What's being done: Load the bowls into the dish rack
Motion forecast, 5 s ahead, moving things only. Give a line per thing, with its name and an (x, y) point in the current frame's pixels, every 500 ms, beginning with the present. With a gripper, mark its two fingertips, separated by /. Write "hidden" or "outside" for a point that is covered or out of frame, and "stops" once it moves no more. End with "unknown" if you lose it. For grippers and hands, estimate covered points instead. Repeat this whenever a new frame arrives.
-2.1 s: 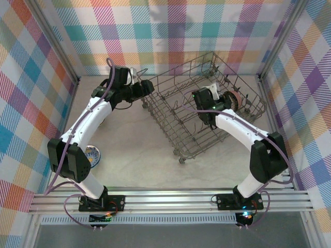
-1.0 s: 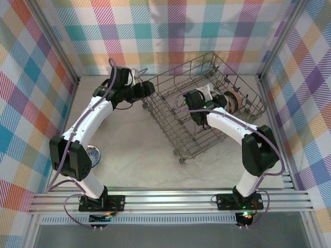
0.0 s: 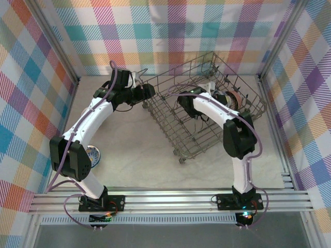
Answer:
light blue and white bowl: (222, 99) (222, 101) (220, 102) (219, 102) (218, 102) (217, 103) (216, 105) (214, 108) (214, 111) stops
robot's left gripper: (142, 98)/(153, 92) (142, 99)/(153, 93) (142, 98)/(153, 93) (142, 98)/(153, 93) (143, 97)/(153, 92) (143, 97)/(153, 92) (143, 96)/(154, 91) (144, 96)/(154, 91) (144, 97)/(154, 92) (145, 96)/(155, 91) (149, 96)/(160, 91)
robot's right gripper: (227, 99)/(228, 98) (228, 102)/(228, 102) (224, 103)/(225, 102) (221, 101)/(222, 100) (220, 101)/(221, 101) (220, 101)/(220, 101) (215, 105)/(217, 104) (213, 106)/(216, 105) (212, 104)/(216, 103) (209, 99)/(216, 97) (207, 100)/(215, 97)

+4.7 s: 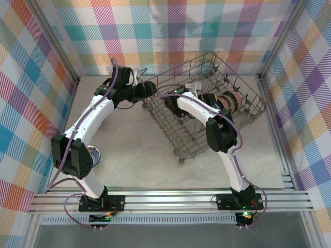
robot's left gripper: (145, 95)/(156, 90) (150, 97)/(160, 92) (137, 99)/(150, 94) (95, 127)/(110, 118) (88, 153)/(97, 143) (92, 151)/(99, 144) (94, 151)/(99, 147) (96, 150)/(98, 148) (97, 149)/(97, 149) (99, 146)/(99, 145) (97, 146)/(101, 143)
robot's right gripper: (209, 98)/(216, 96) (202, 99)/(211, 95) (189, 92)/(201, 87) (187, 101)/(200, 96) (183, 103)/(196, 97) (182, 104)/(195, 98) (182, 105)/(195, 100) stops

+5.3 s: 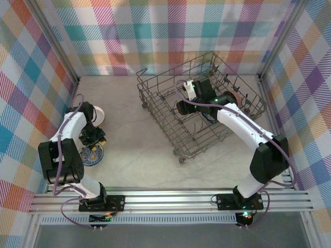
blue and yellow patterned bowl: (91, 154) (91, 155) (89, 156) (91, 153) (100, 144) (108, 136) (108, 131) (110, 123) (118, 100) (135, 82) (142, 80)
green leaf-patterned bowl: hidden hidden hidden (92, 154) (101, 145) (109, 138) stops
robot's left gripper: (96, 148)/(102, 145) (99, 148)/(102, 147) (99, 148)/(100, 148) (98, 146)/(99, 145) (109, 138)/(110, 138) (120, 132)/(120, 132) (119, 130)/(119, 130) (114, 117)/(114, 117) (121, 87)/(122, 87) (140, 71)/(140, 71) (142, 71)/(142, 70)
robot's right gripper: (180, 106)/(193, 101) (180, 107)/(193, 101) (180, 108)/(192, 102) (179, 108)/(191, 103) (179, 108)/(191, 103) (179, 108)/(192, 102) (179, 108)/(192, 103) (177, 107)/(189, 101) (168, 93)/(181, 87) (146, 88)/(157, 81) (147, 82)/(158, 78)

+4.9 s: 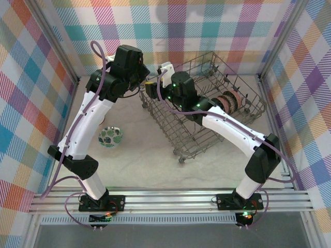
blue and yellow patterned bowl: (140, 81) (147, 79) (152, 81) (158, 81) (172, 64) (193, 79) (214, 95) (214, 101) (211, 104) (210, 105) (208, 109)
robot's left gripper: (142, 71)/(142, 71) (145, 70)/(146, 70) (151, 71)/(152, 70) (149, 67)/(162, 56) (133, 60)/(147, 51) (132, 82)/(145, 76) (130, 81)/(143, 76) (131, 82)/(143, 77) stops
robot's right gripper: (147, 84)/(158, 79) (149, 80)/(156, 78) (157, 78)/(158, 78) (169, 82)/(170, 82) (185, 67)/(186, 67) (217, 93)/(218, 93) (223, 104)/(224, 104) (220, 108)/(221, 108) (215, 104)/(216, 104) (212, 103)/(213, 103) (210, 105)/(211, 105)

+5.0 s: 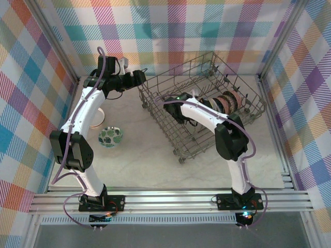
green leaf-patterned bowl: (111, 137) (111, 137) (111, 137) (111, 137) (111, 137) (111, 137) (111, 137) (111, 137) (111, 137) (110, 137) (113, 122)
robot's left gripper: (132, 84)/(144, 78) (132, 84)/(145, 79) (132, 84)/(144, 78) (130, 84)/(143, 78) (126, 86)/(139, 79) (110, 109)/(124, 99) (109, 128)/(122, 120) (111, 131)/(121, 125) (116, 134)/(121, 130) (117, 133)/(119, 131) (119, 113)/(120, 112)
robot's right gripper: (210, 106)/(211, 105) (208, 108)/(210, 107) (205, 111)/(207, 110) (203, 112)/(207, 109) (198, 110)/(209, 104) (188, 105)/(203, 100) (187, 109)/(202, 103) (188, 107)/(203, 102) (187, 108)/(202, 103) (187, 110)/(202, 104) (179, 104)/(194, 98)

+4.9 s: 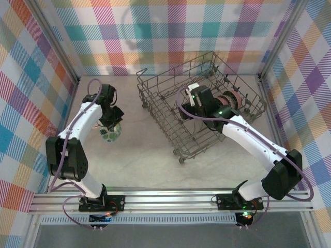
green leaf-patterned bowl: (110, 131) (125, 89) (142, 86) (148, 83) (151, 84) (156, 85) (160, 84) (177, 68) (209, 54) (214, 58) (216, 61)
robot's left gripper: (118, 123)/(119, 122) (129, 76)/(130, 75) (145, 75)/(145, 74) (147, 71)/(148, 70) (149, 72)/(150, 71) (154, 74)/(157, 70) (153, 76)/(162, 68) (131, 67)/(143, 56) (132, 78)/(144, 70) (126, 81)/(137, 74) (129, 81)/(139, 74)
robot's right gripper: (183, 108)/(197, 102) (162, 92)/(174, 86) (147, 91)/(157, 84) (148, 87)/(157, 83) (151, 87)/(155, 85) (160, 84)/(161, 84) (168, 85)/(169, 85) (190, 73)/(191, 73) (215, 63)/(215, 63) (222, 65)/(223, 65) (224, 69)/(225, 68)

